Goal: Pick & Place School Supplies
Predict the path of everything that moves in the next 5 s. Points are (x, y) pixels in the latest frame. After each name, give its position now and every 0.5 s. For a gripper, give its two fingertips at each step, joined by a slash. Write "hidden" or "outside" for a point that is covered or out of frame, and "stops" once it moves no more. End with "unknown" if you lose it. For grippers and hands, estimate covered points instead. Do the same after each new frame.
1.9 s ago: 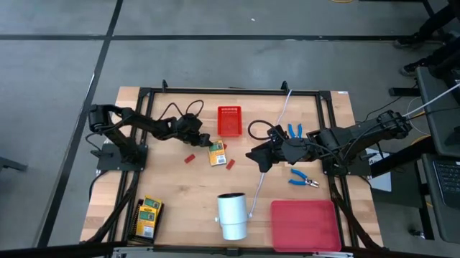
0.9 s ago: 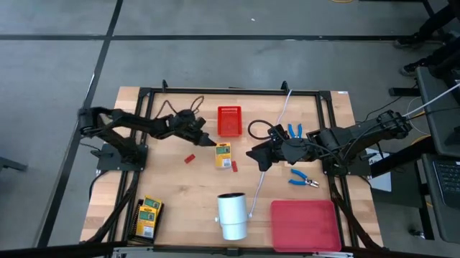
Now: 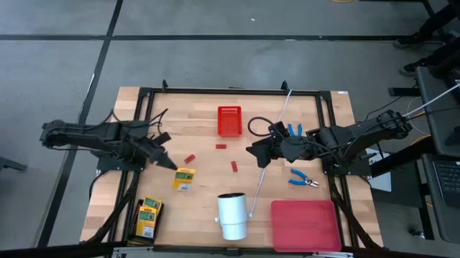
yellow crayon box: (184, 179) (163, 195) (153, 208) (146, 221) (142, 231) (142, 231) (143, 229) stops
robot's left gripper: (177, 169)/(177, 169) (158, 185)/(158, 185) (147, 198)/(147, 198) (144, 212)/(144, 212) (140, 224)/(140, 224) (145, 221)/(145, 223) (154, 202)/(156, 205) (146, 211)/(145, 216) (149, 215)/(148, 221) (148, 221)/(148, 224) (151, 220)/(151, 220)

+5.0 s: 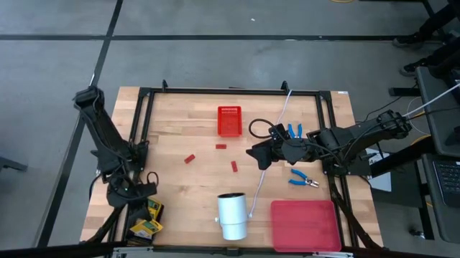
robot's left gripper: (151, 220)/(151, 220) (150, 219)/(150, 219) (147, 222)/(147, 223) (153, 212)/(153, 216) (159, 189)/(159, 194) (185, 159)/(186, 165) (195, 156)/(198, 158) (190, 158)/(193, 161) (189, 158)/(192, 161) (187, 154)/(191, 157) (188, 155)/(188, 156)

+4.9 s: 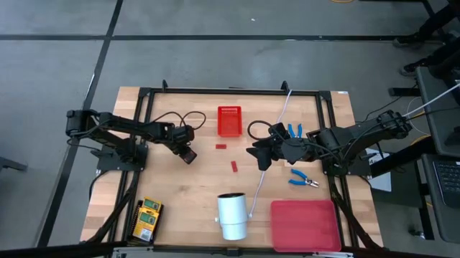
small red eraser: hidden hidden (213, 138) (220, 133) (226, 127) stops
robot's left gripper: (188, 155)/(189, 156) (192, 156)/(192, 156) (210, 138)/(210, 138) (232, 119)/(233, 119) (214, 152)/(213, 156) (218, 146)/(218, 149) (223, 146)/(223, 148) (223, 147)/(223, 148) (224, 153)/(224, 155) (225, 151)/(225, 153) (221, 145)/(222, 152)
robot's right gripper: (247, 149)/(252, 144) (247, 149)/(252, 144) (247, 146)/(253, 142) (249, 144)/(254, 140) (252, 142)/(257, 137) (253, 140)/(258, 135) (253, 142)/(258, 138) (253, 145)/(258, 140) stops

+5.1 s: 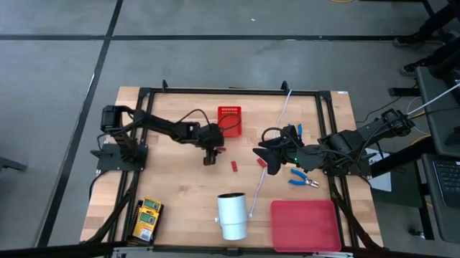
small red eraser: (221, 149) (224, 152) (227, 133) stops
robot's left gripper: (221, 146)/(221, 153) (223, 152)/(223, 153) (228, 123)/(229, 126) (227, 125)/(228, 131) (204, 130)/(206, 136) (201, 129)/(202, 135) stops
robot's right gripper: (254, 149)/(259, 144) (254, 148)/(259, 144) (254, 146)/(259, 141) (251, 164)/(256, 159) (239, 166)/(246, 166) (256, 165)/(262, 162) (257, 166)/(262, 161) (258, 166)/(263, 162) (259, 165)/(262, 163) (245, 152)/(248, 150) (235, 108)/(238, 107)

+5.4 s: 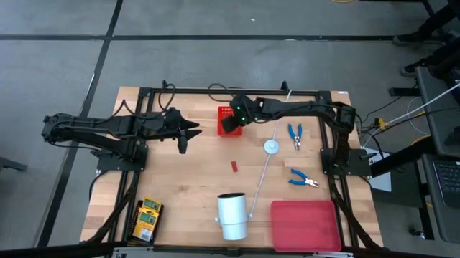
robot's left gripper: (199, 125)/(201, 131) (197, 128)/(199, 134) (186, 126)/(189, 132) (184, 125)/(186, 131) stops
robot's right gripper: (227, 123)/(229, 122) (228, 142)/(233, 139) (228, 163)/(233, 161) (229, 171)/(234, 169) (228, 169)/(234, 167) (230, 170)/(236, 167) (233, 167)/(239, 165) (235, 168)/(241, 165) (236, 168)/(242, 166) (232, 164)/(237, 161) (233, 169)/(238, 167)

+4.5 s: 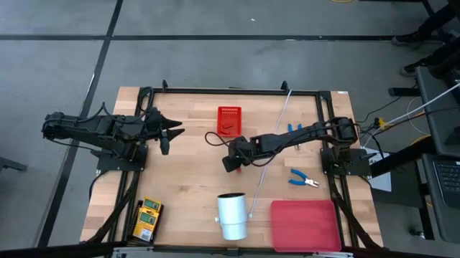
small red eraser: (238, 167) hidden hidden hidden hidden hidden hidden hidden (236, 127) stops
robot's left gripper: (182, 124)/(184, 129) (182, 124)/(184, 129) (182, 124)/(184, 129) (182, 124)/(184, 129) (182, 124)/(184, 129) (182, 124)/(184, 129) (182, 123)/(184, 128) (183, 121)/(185, 127) (183, 120)/(186, 126) (190, 127)/(192, 133) (196, 128)/(197, 134)
robot's right gripper: (232, 164)/(237, 161) (233, 169)/(238, 167) (234, 169)/(238, 166) (235, 169)/(240, 166) (239, 166)/(243, 163) (242, 164)/(242, 164) (227, 137)/(227, 137) (229, 123)/(229, 123) (227, 123)/(230, 121) (255, 122)/(258, 121) (280, 130)/(283, 128)

